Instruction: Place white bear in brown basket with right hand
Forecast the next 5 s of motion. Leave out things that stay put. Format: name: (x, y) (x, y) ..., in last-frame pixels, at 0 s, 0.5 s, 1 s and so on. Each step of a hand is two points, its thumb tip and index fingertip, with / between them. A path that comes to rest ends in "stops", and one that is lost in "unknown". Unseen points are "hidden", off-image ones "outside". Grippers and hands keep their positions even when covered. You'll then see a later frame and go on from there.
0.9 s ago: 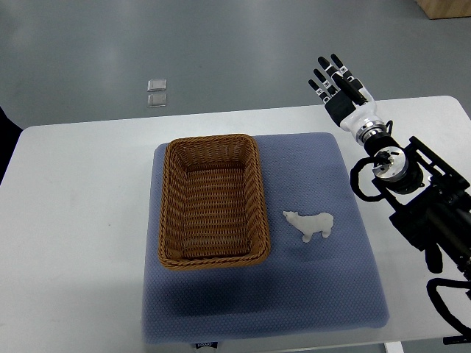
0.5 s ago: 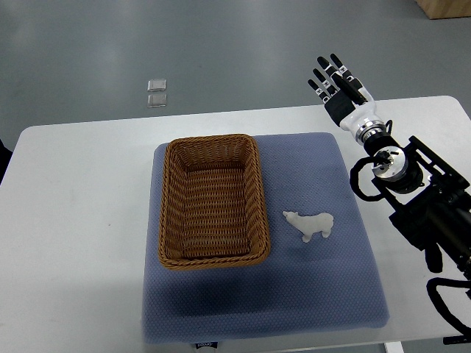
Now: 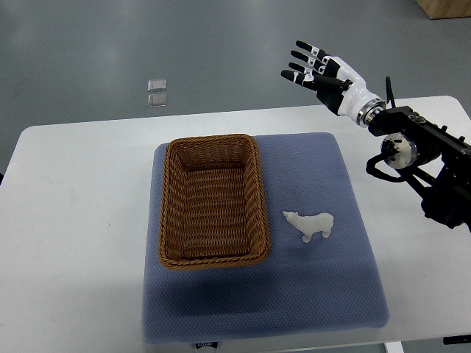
white toy bear: (310, 225) (310, 225) (310, 225) (310, 225) (310, 225) (310, 225) (313, 219) (316, 212) (324, 135) (295, 112) (204, 149)
black and white robot hand: (284, 74)/(297, 43) (294, 150)/(265, 110) (314, 192)/(273, 160) (309, 204)/(275, 168) (308, 222)/(278, 183) (312, 231)/(287, 201) (316, 227)/(296, 203) (319, 220)/(305, 200) (330, 144)/(317, 122) (302, 120)/(287, 98) (210, 156)/(196, 137)

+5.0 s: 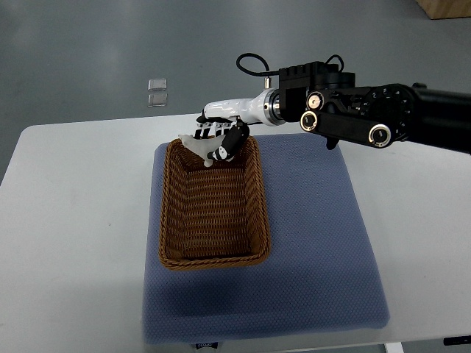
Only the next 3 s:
white toy bear: (204, 149) (195, 185) (202, 190) stops
black and white robot hand: (210, 156)/(197, 137) (197, 192)/(185, 174) (207, 197)/(191, 180) (212, 145)/(201, 114) (248, 93)/(249, 66) (328, 70)/(328, 60) (350, 73)/(338, 55)

